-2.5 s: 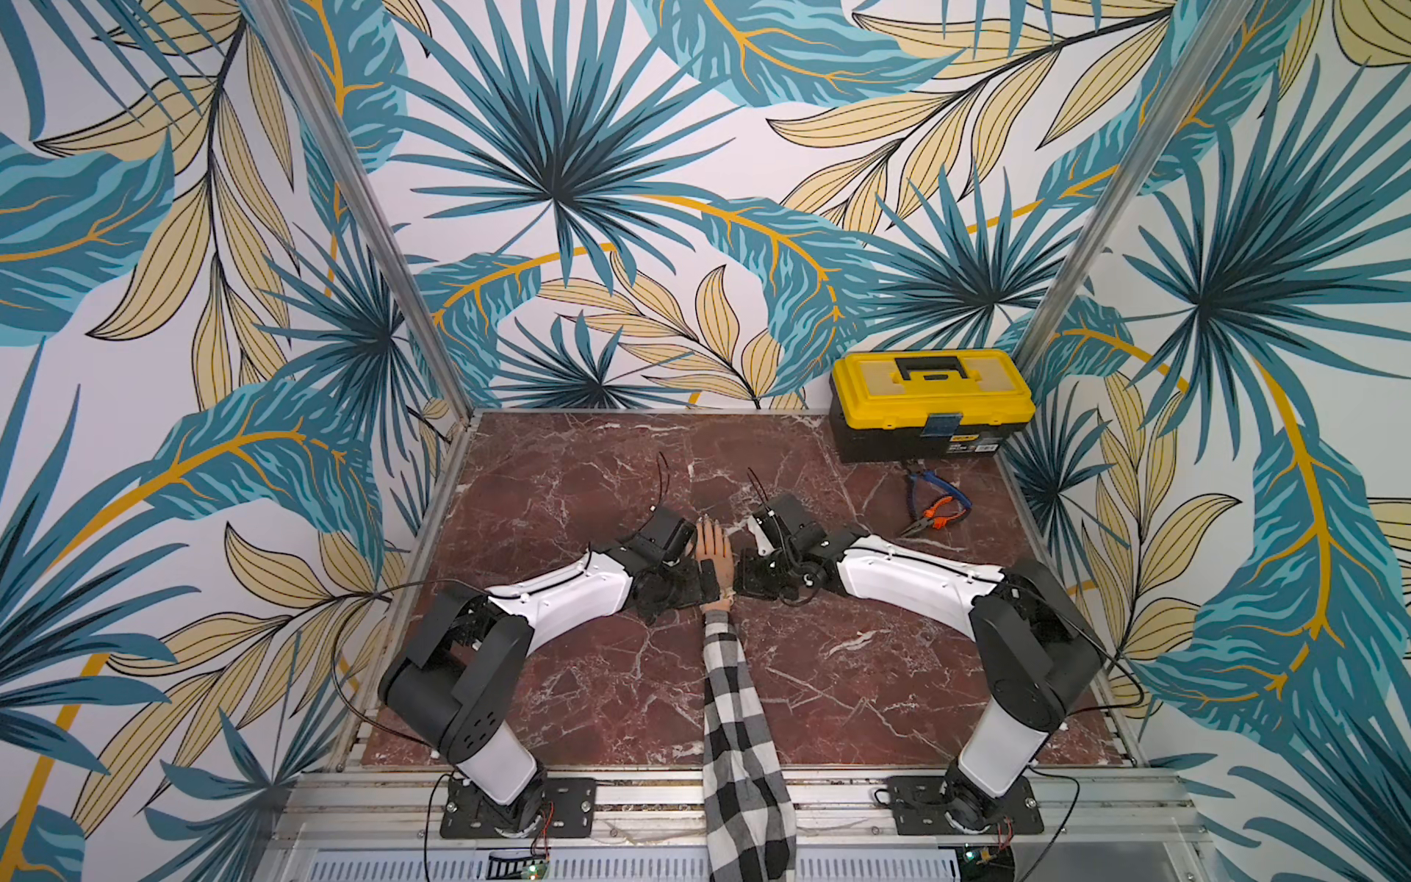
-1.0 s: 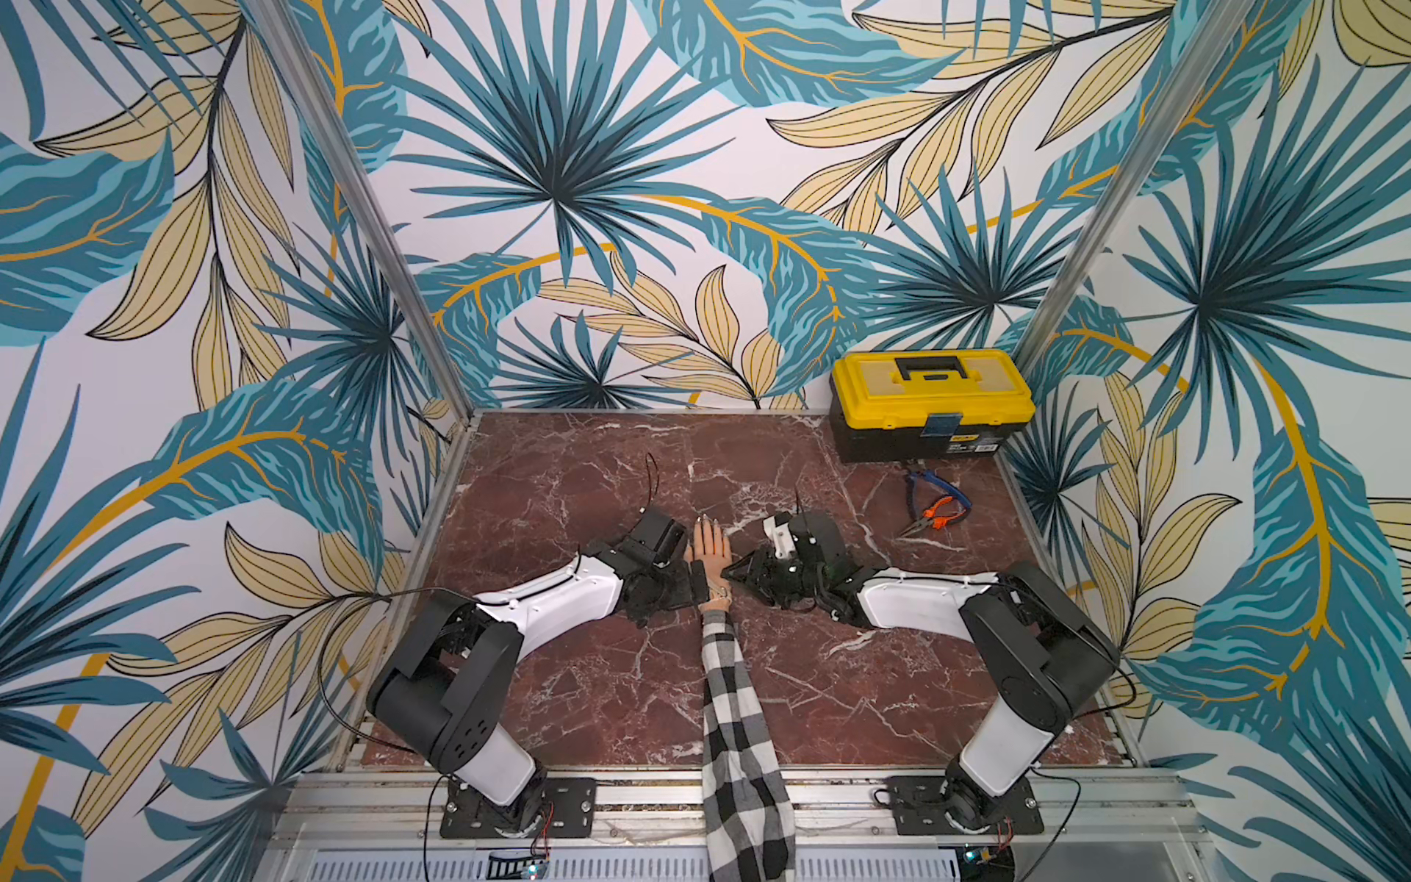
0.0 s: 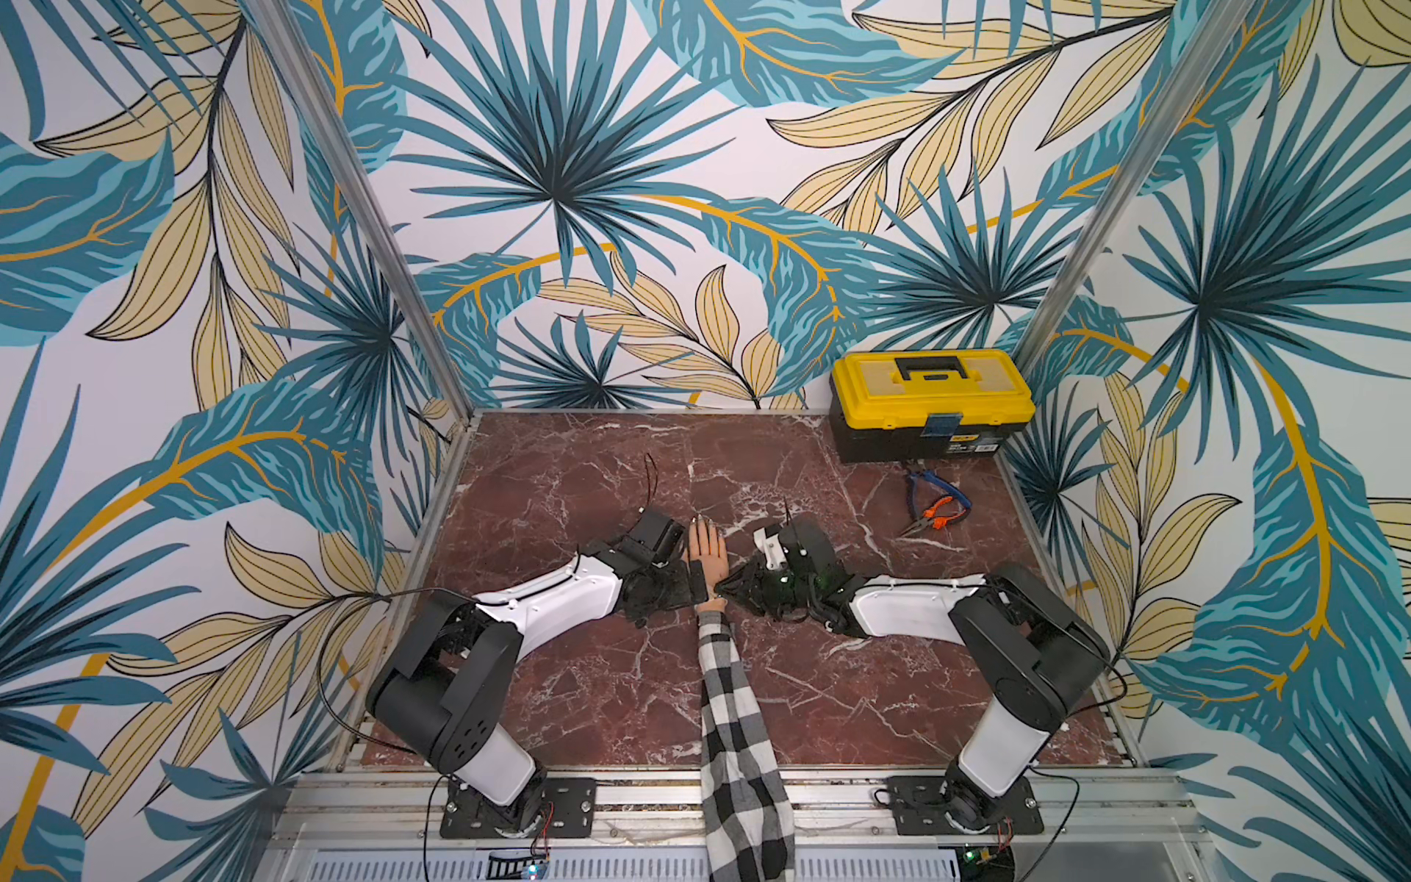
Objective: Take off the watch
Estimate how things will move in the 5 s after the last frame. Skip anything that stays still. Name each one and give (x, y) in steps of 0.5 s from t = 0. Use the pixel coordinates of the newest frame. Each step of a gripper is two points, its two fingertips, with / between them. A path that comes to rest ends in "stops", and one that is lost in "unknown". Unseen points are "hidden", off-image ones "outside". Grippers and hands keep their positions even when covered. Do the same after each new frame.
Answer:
beige wristwatch: (710, 604) (709, 601) (715, 600) (722, 595) (691, 545) (708, 481) (717, 449) (729, 508) (762, 548) (785, 575) (789, 580)
left gripper: (708, 595)/(701, 567) (698, 588)/(691, 558) (689, 582)/(683, 552) (677, 576)/(674, 547) (653, 568)/(650, 539) (644, 562)/(639, 534) (644, 562)/(639, 534) (644, 562)/(639, 534) (646, 568)/(639, 539) (646, 569)/(639, 540) (639, 559)/(634, 529)
right gripper: (714, 589)/(717, 584) (714, 589)/(717, 584) (710, 583)/(712, 578) (698, 564)/(700, 560) (690, 517)/(692, 512) (711, 456)/(713, 452) (721, 421)/(723, 416) (754, 483)/(758, 473) (798, 541)/(801, 525) (837, 588)/(844, 565) (874, 576)/(888, 547)

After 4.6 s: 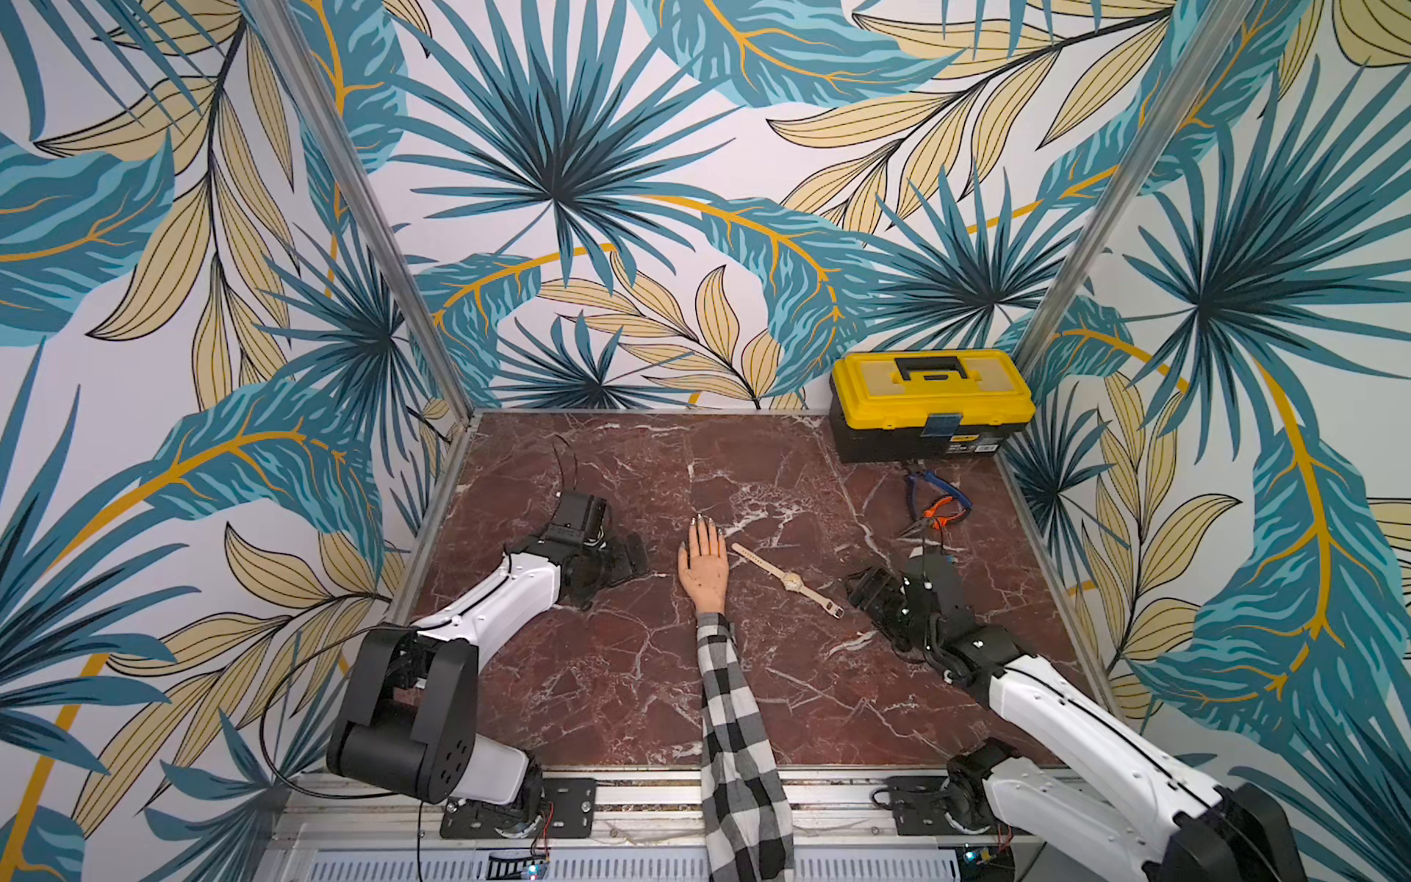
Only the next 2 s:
left gripper: (646, 569)/(639, 540) (638, 556)/(633, 526) (595, 556)/(589, 534) (583, 559)/(576, 538) (580, 557)/(574, 533)
right gripper: (844, 598)/(853, 573) (882, 571)/(897, 540) (879, 534)/(889, 507) (886, 552)/(892, 525) (890, 560)/(895, 533)

